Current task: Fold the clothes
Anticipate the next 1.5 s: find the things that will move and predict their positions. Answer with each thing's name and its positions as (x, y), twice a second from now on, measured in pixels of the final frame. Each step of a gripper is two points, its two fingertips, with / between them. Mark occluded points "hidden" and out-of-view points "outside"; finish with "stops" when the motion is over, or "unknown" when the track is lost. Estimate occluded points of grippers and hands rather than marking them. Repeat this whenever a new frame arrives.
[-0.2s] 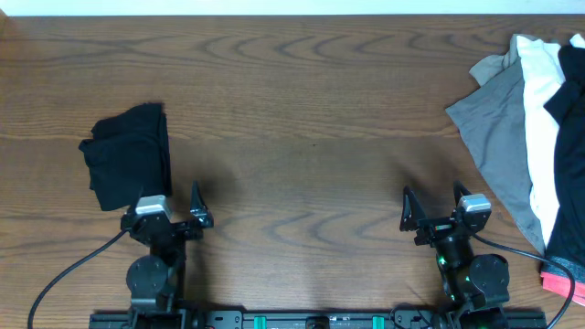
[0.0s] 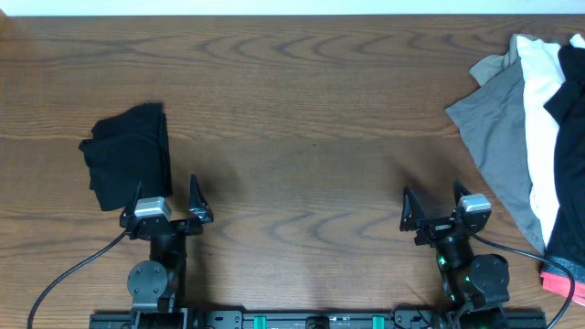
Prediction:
robot's left gripper: (145, 181)/(194, 175) (154, 186)/(202, 182) stops

